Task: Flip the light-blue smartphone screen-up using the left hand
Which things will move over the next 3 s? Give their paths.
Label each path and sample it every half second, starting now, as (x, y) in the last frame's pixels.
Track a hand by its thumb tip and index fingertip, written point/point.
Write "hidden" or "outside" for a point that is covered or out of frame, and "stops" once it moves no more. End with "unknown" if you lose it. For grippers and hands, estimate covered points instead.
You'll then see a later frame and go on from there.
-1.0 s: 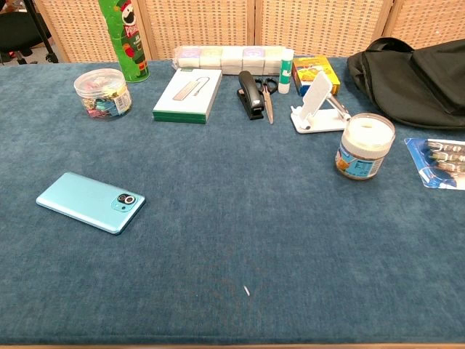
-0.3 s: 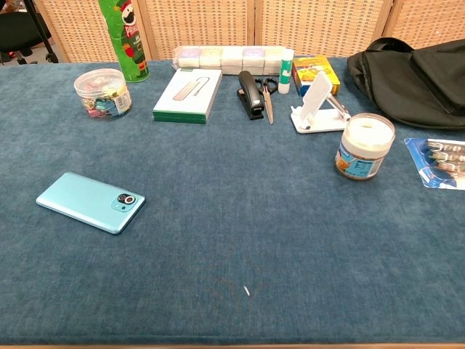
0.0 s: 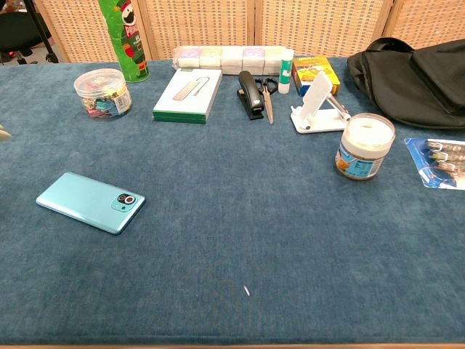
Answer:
light-blue smartphone: (91, 202) (91, 202) (91, 202) (91, 202) (91, 199) (92, 184) (107, 170)
left robot hand: (0, 204)/(10, 137) (19, 212)/(57, 148) (52, 217)/(88, 156) (64, 222)/(100, 168) (67, 213)/(100, 179) (66, 183)/(93, 172) (81, 148)/(107, 125)

